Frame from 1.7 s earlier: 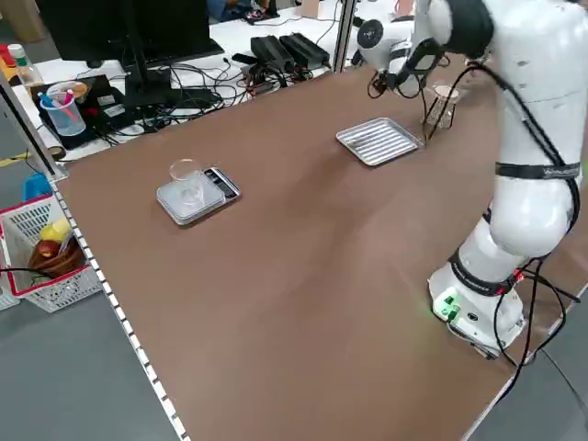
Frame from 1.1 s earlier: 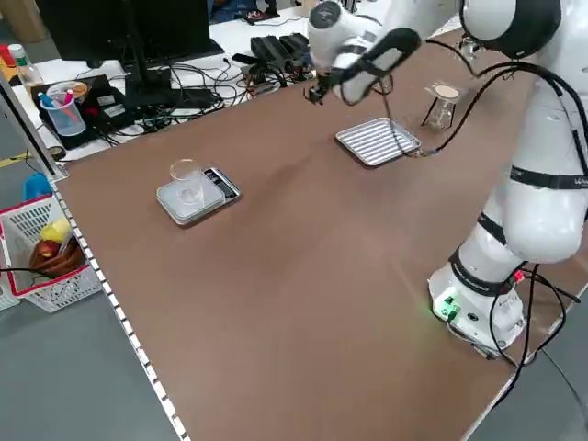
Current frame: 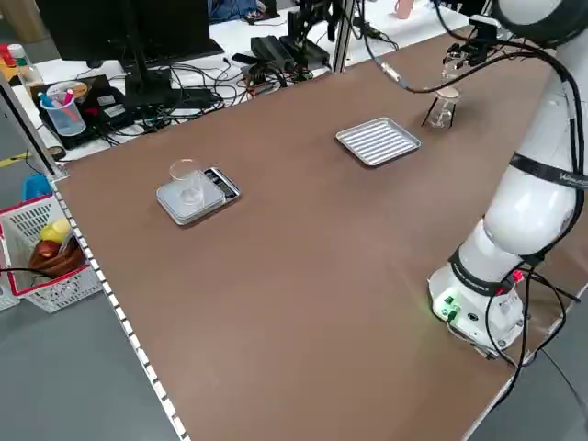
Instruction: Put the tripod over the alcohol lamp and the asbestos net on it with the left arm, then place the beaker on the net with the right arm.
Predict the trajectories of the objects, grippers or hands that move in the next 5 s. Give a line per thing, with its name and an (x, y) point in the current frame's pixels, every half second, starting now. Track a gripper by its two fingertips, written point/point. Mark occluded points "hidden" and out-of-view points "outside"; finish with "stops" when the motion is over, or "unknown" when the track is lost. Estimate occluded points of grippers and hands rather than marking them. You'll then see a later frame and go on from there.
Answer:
small clear glass beaker: (454, 66) (452, 72) (450, 77) stops
left gripper: (298, 46)/(331, 40) (306, 36)/(337, 28) (314, 27)/(342, 17) stops
right gripper: (446, 58)/(460, 66) (444, 63)/(459, 71) (442, 69)/(457, 76) (442, 70)/(456, 77) (441, 70)/(456, 77) (441, 70)/(456, 77) (441, 69)/(458, 78) (440, 68)/(460, 78) (444, 65)/(464, 75) (451, 59)/(471, 69) (456, 49)/(476, 58)

